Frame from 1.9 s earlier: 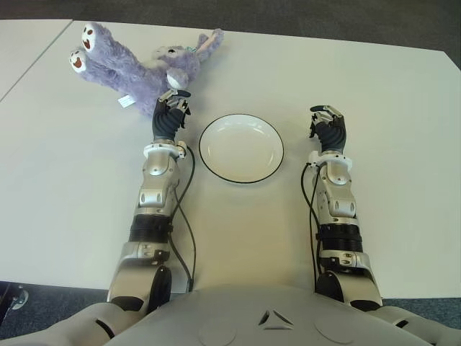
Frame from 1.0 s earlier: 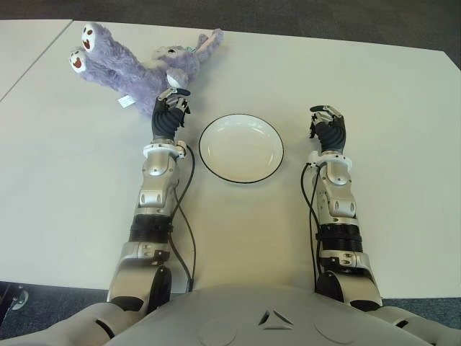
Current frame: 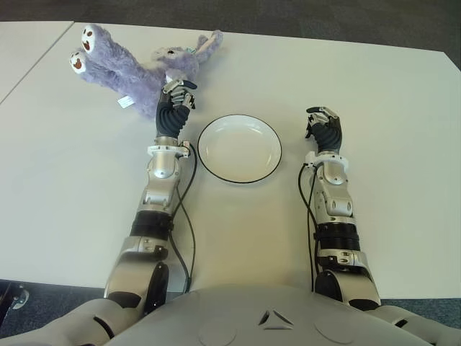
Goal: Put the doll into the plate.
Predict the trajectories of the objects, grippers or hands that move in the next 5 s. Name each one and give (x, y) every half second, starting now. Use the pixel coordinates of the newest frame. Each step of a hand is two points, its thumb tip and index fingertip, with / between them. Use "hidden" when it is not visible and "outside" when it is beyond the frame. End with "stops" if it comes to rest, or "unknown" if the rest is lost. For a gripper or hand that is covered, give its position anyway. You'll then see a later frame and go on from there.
left robot hand: (194, 107)/(197, 87) (195, 105)/(198, 87) (194, 103)/(198, 88) (189, 104)/(191, 91) (177, 100)/(180, 85) (173, 92)/(176, 71) (178, 92)/(176, 56) (180, 88)/(174, 49) (180, 84)/(170, 45) (179, 85)/(165, 49) (178, 86)/(160, 52)

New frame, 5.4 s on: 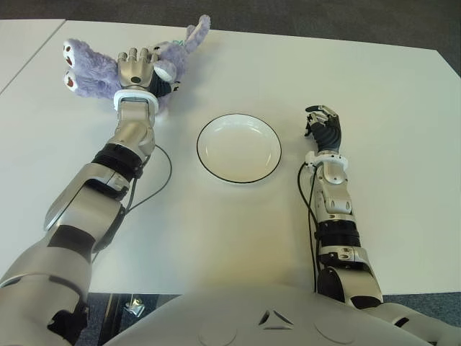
purple plush bunny: (135, 71) (134, 73) (133, 74) (133, 76) (135, 77) (139, 75) (142, 74) (148, 74) (158, 62) (169, 50) (180, 37)
left robot hand: (177, 86)/(156, 55) (177, 86)/(154, 58) (178, 86)/(152, 60) (178, 88)/(151, 60) (175, 88)/(155, 59) (173, 86)/(161, 58) (172, 84)/(163, 58) (176, 84)/(168, 57) (180, 74)/(177, 45) (184, 65)/(186, 33) (189, 56)/(195, 22)

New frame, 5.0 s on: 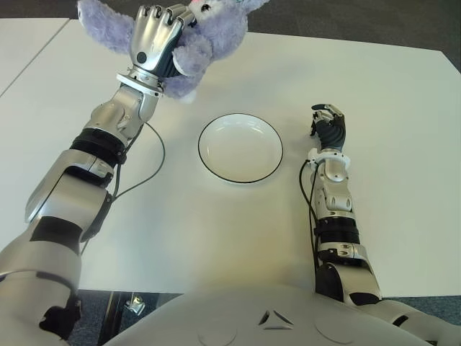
purple plush bunny: (180, 37) (196, 36) (212, 35) (225, 53) (237, 72) (248, 89) (252, 102) (249, 109) (246, 115) (246, 117) (245, 119)
left robot hand: (189, 56)/(195, 22) (197, 56)/(209, 22) (205, 56)/(223, 22) (212, 73)/(233, 41) (219, 91)/(243, 61) (226, 107)/(251, 80) (230, 117)/(253, 92) (230, 123)/(253, 103) (231, 126)/(251, 107) stops

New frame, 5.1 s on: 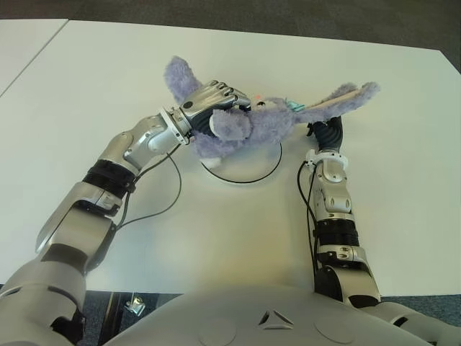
purple plush bunny: (245, 120) (245, 121) (244, 121) (245, 124) (246, 129) (248, 134) (249, 134) (249, 134) (250, 134) (252, 138) (249, 145)
white plate with dark rim: (240, 149) (239, 149) (238, 150) (238, 153) (237, 163) (236, 173) (238, 175) (238, 175) (239, 176) (241, 179) (243, 180)
left robot hand: (232, 129)/(249, 110) (235, 130)/(250, 111) (236, 130)/(249, 111) (238, 131)/(249, 112) (243, 134)/(248, 115) (247, 136)/(248, 118) (249, 133)/(249, 117) (246, 132)/(247, 116) (246, 131)/(248, 116) (244, 130)/(251, 116) (239, 132)/(262, 105)

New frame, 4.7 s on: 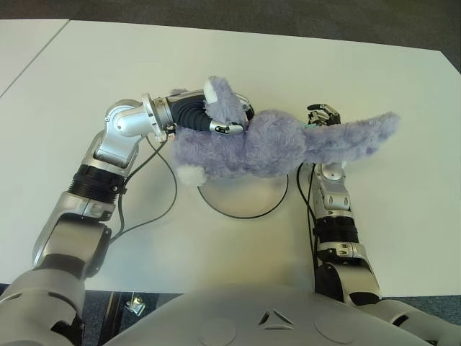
purple plush bunny: (253, 140) (243, 146) (234, 148) (233, 151) (236, 155) (238, 161) (242, 158) (255, 156) (272, 152) (281, 146) (286, 144)
white plate with dark rim: (243, 180) (243, 180) (243, 180) (243, 180) (243, 180) (243, 180) (243, 180) (251, 180) (264, 180) stops
left robot hand: (243, 129)/(252, 117) (234, 135)/(258, 106) (224, 141)/(249, 105) (223, 146)/(247, 103) (225, 154)/(249, 103) (223, 167)/(252, 102) (234, 159)/(258, 99) (251, 152)/(273, 96) (269, 149)/(292, 93) (282, 141)/(305, 87) (289, 138)/(313, 85)

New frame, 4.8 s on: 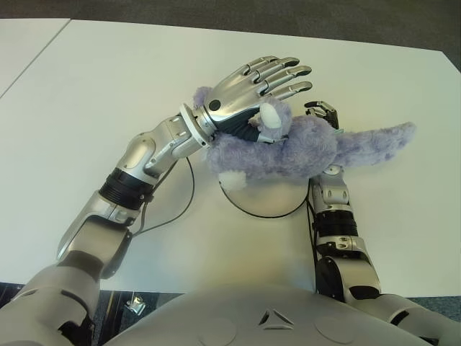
purple plush bunny: (285, 144) (287, 143) (289, 142) (286, 145) (281, 149) (274, 155) (266, 162) (258, 169) (259, 165) (265, 161) (265, 148)
white plate with dark rim: (264, 180) (264, 180) (264, 180) (264, 180) (263, 179) (258, 181) (250, 186) (241, 190) stops
left robot hand: (288, 138)/(312, 85) (291, 136)/(315, 86) (293, 138)/(317, 87) (286, 147)/(309, 108) (277, 155)/(297, 125) (269, 160)/(288, 134) (258, 164)/(279, 145) (248, 168)/(270, 156) (248, 160)/(274, 146) (258, 152)/(282, 136) (257, 139)/(287, 122)

